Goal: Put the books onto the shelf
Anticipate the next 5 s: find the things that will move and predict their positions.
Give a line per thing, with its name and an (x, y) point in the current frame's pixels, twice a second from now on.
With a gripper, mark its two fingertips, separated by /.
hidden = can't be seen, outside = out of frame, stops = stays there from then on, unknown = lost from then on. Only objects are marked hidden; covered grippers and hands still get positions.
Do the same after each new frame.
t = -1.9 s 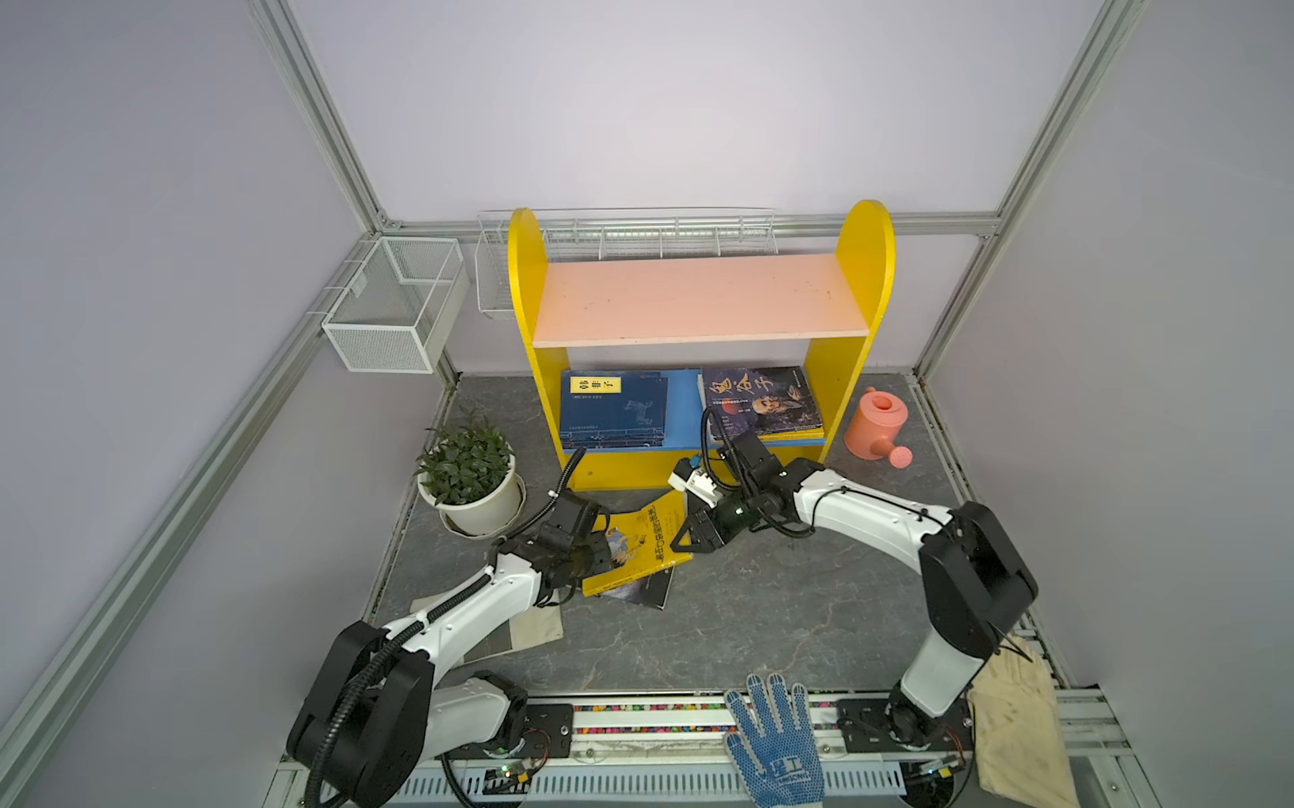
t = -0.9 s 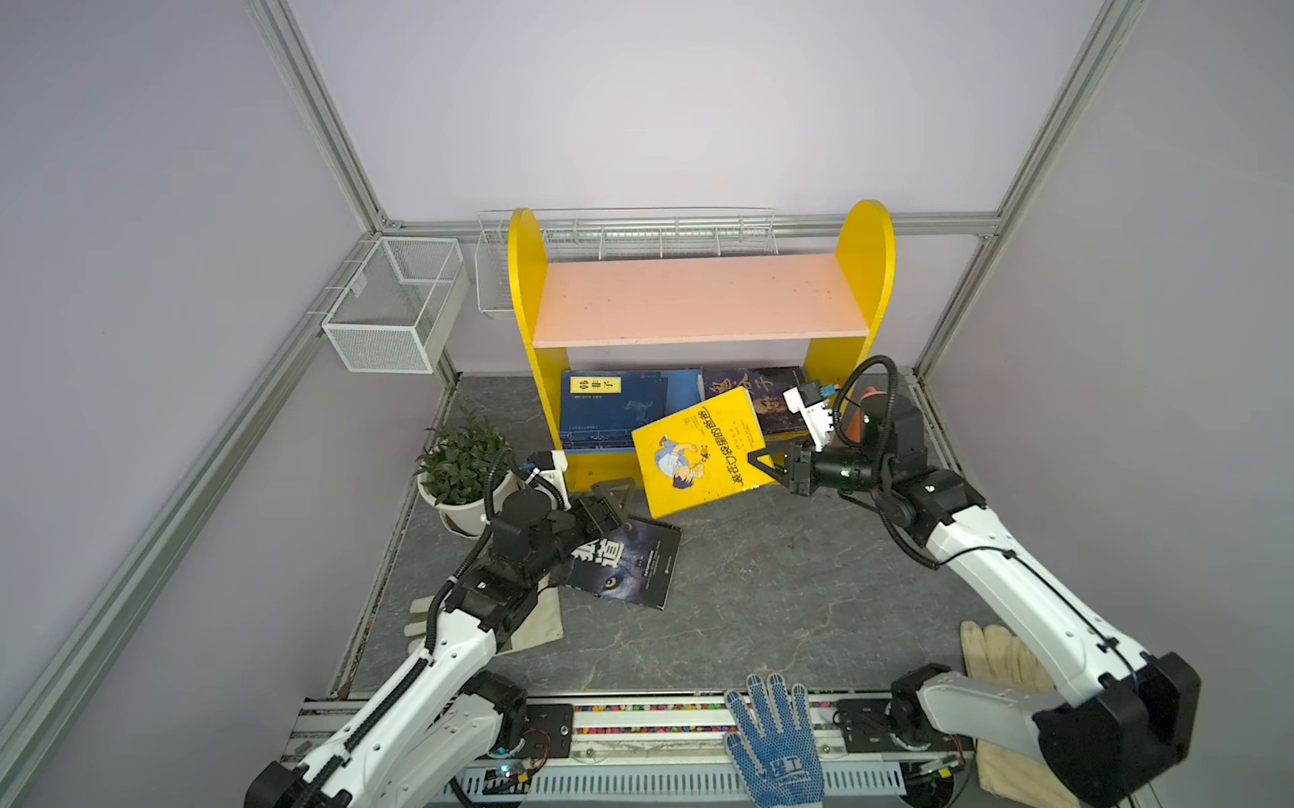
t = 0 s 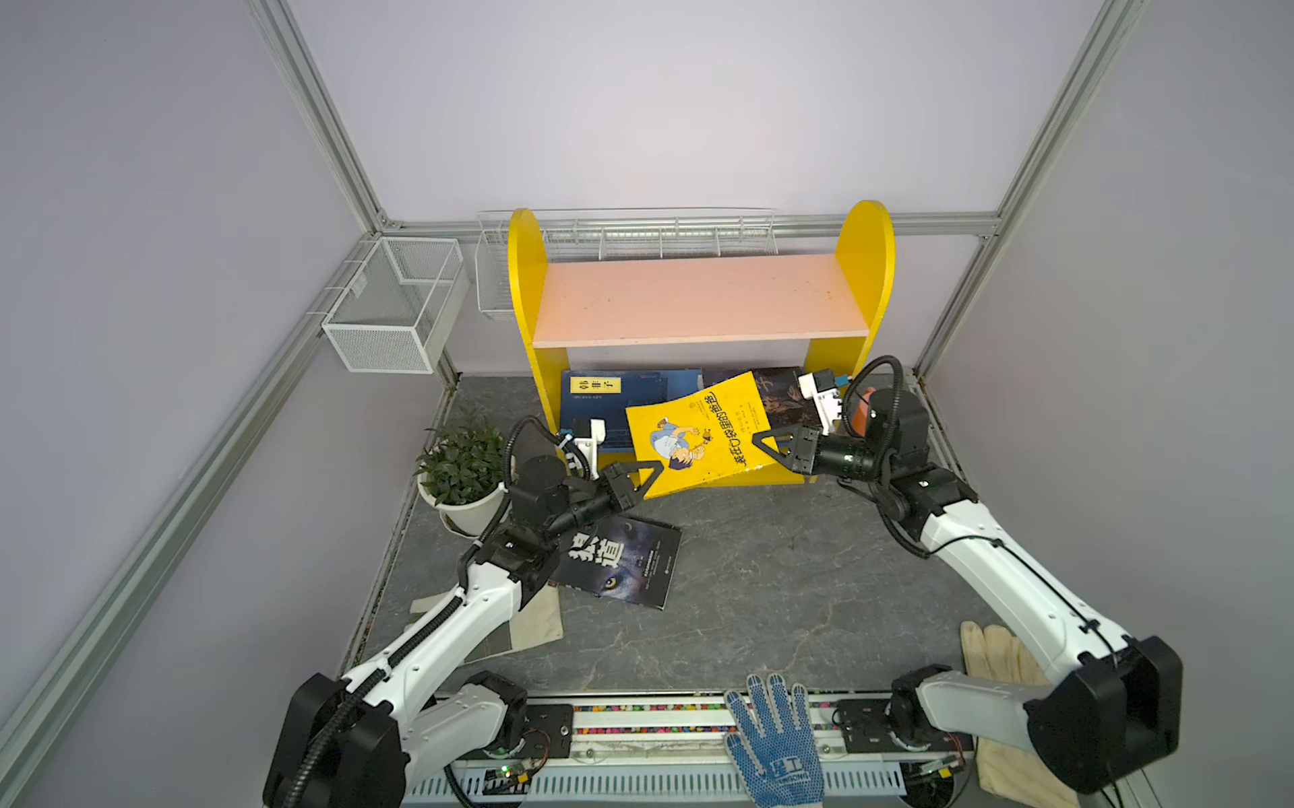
yellow book: (704, 434) (728, 412) (753, 402) stops
black book with white title: (619, 555) (619, 555) (619, 555) (619, 555) (619, 555) (619, 555) (619, 555) (618, 555) (617, 555) (630, 551) (652, 540)
left gripper: (645, 493)/(663, 465) (673, 459)/(692, 430) (705, 441)/(721, 415) (725, 429)/(738, 404) (734, 419)/(750, 399) (753, 418)/(750, 383) (705, 466)/(700, 431) (652, 514)/(645, 482) (597, 557)/(591, 530) (609, 574)/(603, 547) (636, 577)/(631, 551)
right gripper: (752, 436)/(768, 438) (823, 432)/(831, 461) (847, 444)/(851, 472) (861, 450)/(863, 479) (859, 450)/(861, 479) (857, 452)/(859, 481) (802, 465)/(808, 489) (743, 499)/(751, 521) (685, 566)/(693, 585) (680, 564)/(686, 582) (696, 540)/(707, 549)

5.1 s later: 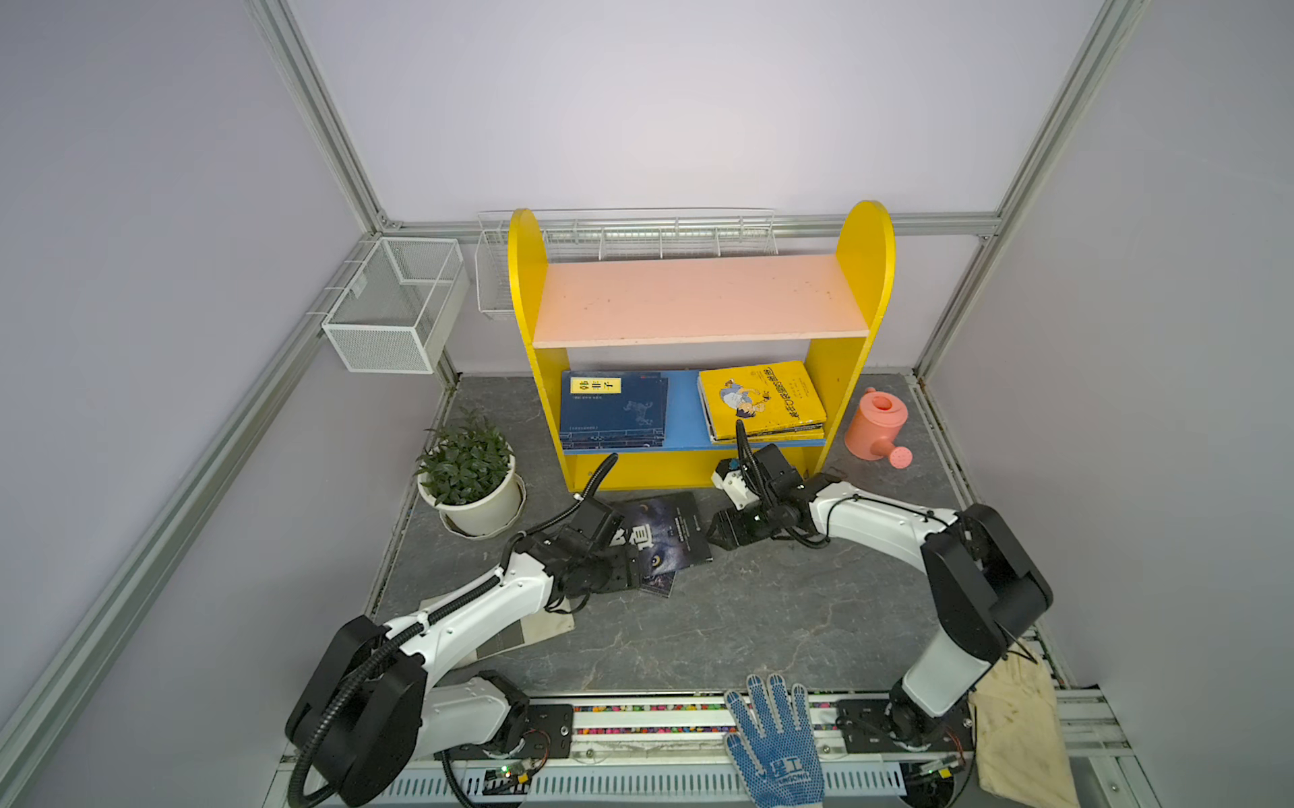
black book with white title: (657, 537) (656, 533) (656, 529) (655, 523) (657, 511) (695, 445) (698, 430) (708, 418) (746, 386) (765, 378) (770, 378)
left gripper: (641, 578)/(637, 551) (639, 573)/(634, 547) (637, 568)/(631, 543) (633, 562)/(627, 538) (625, 554)/(616, 530) (629, 529)/(617, 507) (653, 515)/(671, 485) (647, 499)/(665, 473) (693, 447)/(708, 420) (714, 430)/(726, 408) (722, 428)/(734, 408)
right gripper: (700, 535)/(712, 541) (695, 528)/(707, 535) (691, 521)/(703, 528) (691, 513)/(703, 521) (708, 501)/(720, 511) (746, 455)/(760, 463) (752, 444)/(766, 453) (764, 436)/(778, 446) (817, 440)/(825, 471) (851, 452)/(855, 483) (851, 453)/(855, 483)

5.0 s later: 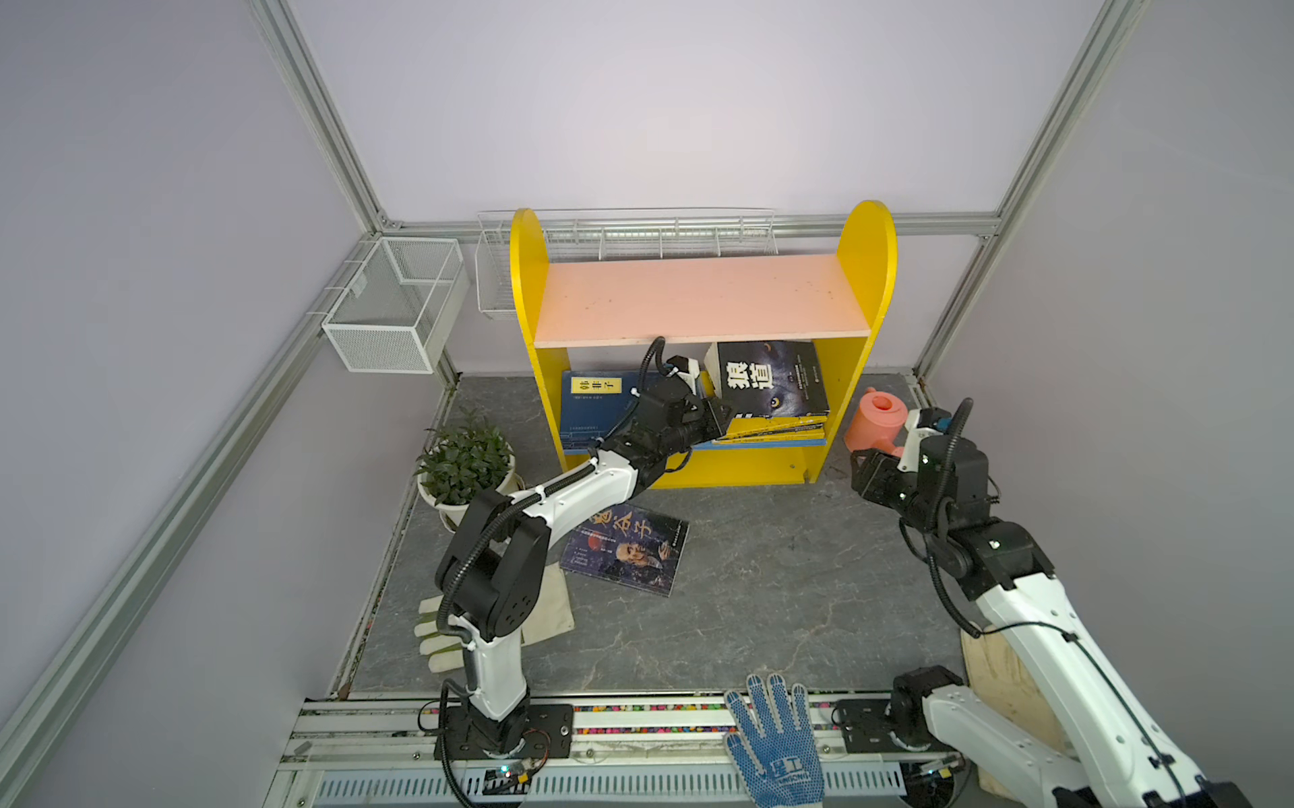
purple book with portrait: (627, 547) (627, 547) (627, 547) (627, 547) (627, 547) (627, 547) (633, 546) (662, 547) stops
left gripper: (722, 428)/(734, 408) (724, 430)/(734, 408) (737, 431)/(738, 404) (734, 445)/(730, 413) (686, 490)/(684, 456) (598, 556)/(591, 530) (601, 552)/(599, 526) (636, 585)/(632, 559) (633, 582)/(629, 556) (638, 576)/(634, 550) (645, 579)/(641, 553)
right gripper: (851, 452)/(855, 483) (851, 457)/(855, 487) (851, 459)/(855, 489) (832, 467)/(838, 497) (765, 499)/(777, 525) (681, 570)/(689, 587) (682, 571)/(691, 589) (707, 548)/(720, 567) (714, 534)/(728, 557) (711, 527)/(725, 550) (697, 512)/(709, 525)

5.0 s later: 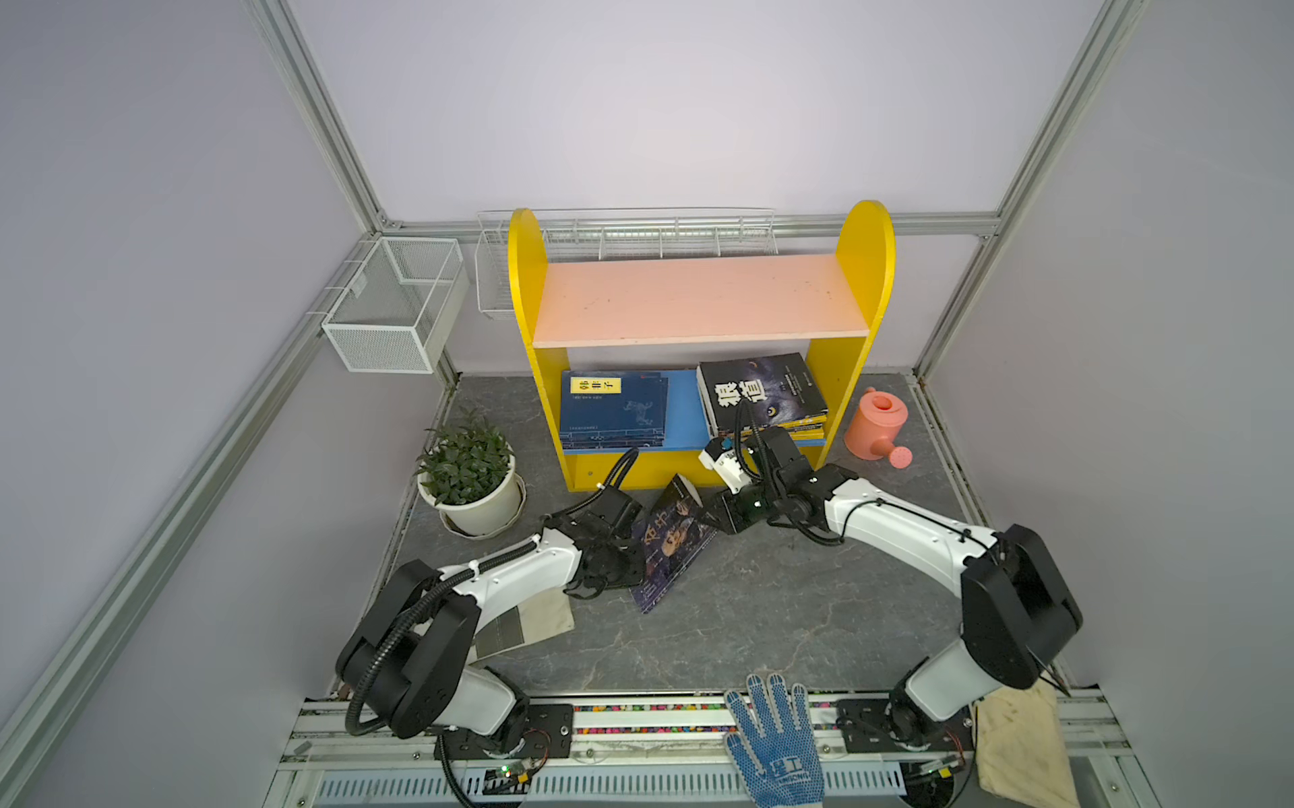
purple book with portrait: (669, 541) (657, 529) (663, 493) (690, 448) (701, 426) (704, 424) (722, 402) (760, 386) stops
left gripper: (645, 580)/(641, 553) (633, 572)/(627, 543) (633, 543)/(623, 517) (643, 524)/(648, 495) (651, 506)/(672, 474) (647, 493)/(667, 463) (675, 461)/(693, 430) (714, 434)/(728, 408) (724, 428)/(734, 402) (740, 428)/(736, 402) (699, 440)/(692, 412)
right gripper: (696, 511)/(708, 523) (698, 509)/(712, 521) (718, 475)/(732, 483) (747, 443)/(761, 450) (761, 428)/(775, 437) (768, 422)/(780, 432) (819, 436)/(827, 465) (853, 448)/(857, 477) (851, 448)/(857, 479) (849, 450)/(855, 479) (858, 460)/(859, 488)

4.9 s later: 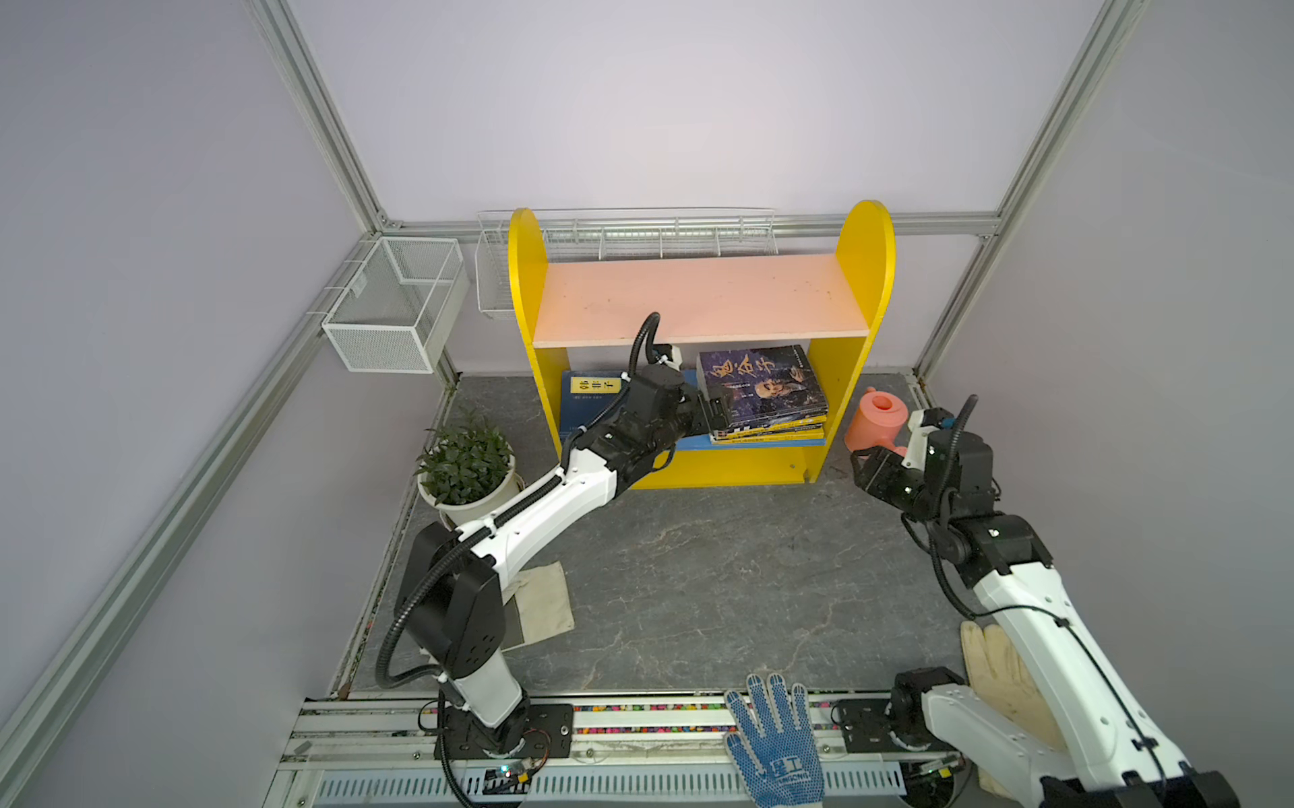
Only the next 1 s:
left gripper: (728, 426)/(722, 400) (584, 493)/(574, 463) (571, 490)/(559, 474)
right gripper: (851, 452)/(855, 481) (884, 489)/(876, 517) (853, 485)/(850, 510)

